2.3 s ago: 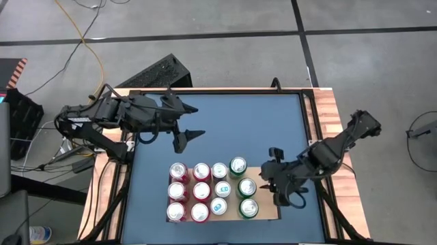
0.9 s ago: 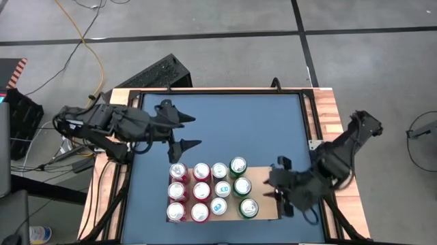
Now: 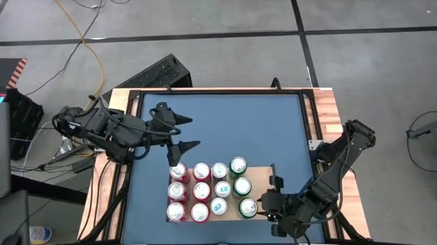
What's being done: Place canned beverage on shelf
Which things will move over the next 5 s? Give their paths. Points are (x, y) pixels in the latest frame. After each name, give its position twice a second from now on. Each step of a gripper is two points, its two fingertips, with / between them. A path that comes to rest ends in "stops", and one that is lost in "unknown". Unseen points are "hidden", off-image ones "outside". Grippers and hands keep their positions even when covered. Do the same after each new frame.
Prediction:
robot's left gripper: (194, 121)/(201, 142) (194, 120)/(201, 141) (193, 120)/(200, 141) (193, 118)/(194, 143) (150, 82)/(152, 106) (151, 106)/(151, 123) (136, 105)/(132, 118) (150, 116)/(149, 127) (161, 124)/(163, 134) (167, 130)/(168, 141) (168, 132)/(169, 144)
robot's right gripper: (259, 213)/(259, 203) (255, 210)/(254, 200) (252, 209)/(251, 199) (264, 194)/(261, 182) (302, 133)/(299, 121) (304, 134)/(300, 124) (317, 128)/(313, 119) (295, 139)/(292, 132) (280, 152)/(277, 145) (278, 155)/(275, 148) (273, 147)/(273, 140)

